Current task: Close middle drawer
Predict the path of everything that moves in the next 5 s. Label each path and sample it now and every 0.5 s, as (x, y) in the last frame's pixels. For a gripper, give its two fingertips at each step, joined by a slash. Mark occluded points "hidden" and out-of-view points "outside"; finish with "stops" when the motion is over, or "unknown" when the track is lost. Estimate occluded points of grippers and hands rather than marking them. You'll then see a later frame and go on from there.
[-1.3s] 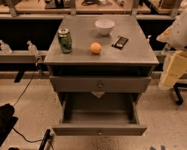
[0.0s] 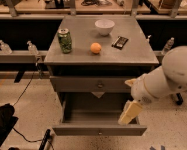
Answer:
gray wooden drawer with metal knob: (99, 114) (99, 114) (99, 114) (99, 114) (99, 114) (99, 114) (99, 114) (99, 114) (99, 114) (99, 108) (99, 106)
robot gripper: (125, 82)/(122, 123) (124, 84)/(120, 122) (122, 95)/(120, 131) (120, 107)/(118, 141) (117, 118)/(115, 137) (114, 127)/(113, 132) (112, 133)/(112, 137) (109, 139)/(109, 141) (108, 137)/(108, 141) (107, 128)/(107, 131) (106, 125)/(106, 128)

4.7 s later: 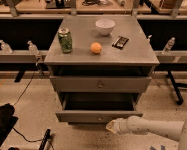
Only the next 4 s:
gray wooden drawer with metal knob: (99, 106) (99, 106) (99, 104) (99, 103) (99, 101) (99, 100) stops
robot gripper: (107, 125)/(106, 128) (106, 123)/(106, 126) (105, 117)/(104, 120) (104, 114)/(104, 116) (104, 111)/(104, 113) (104, 108)/(104, 110) (104, 106)/(104, 109) (104, 108)/(104, 110) (105, 113)/(105, 115)

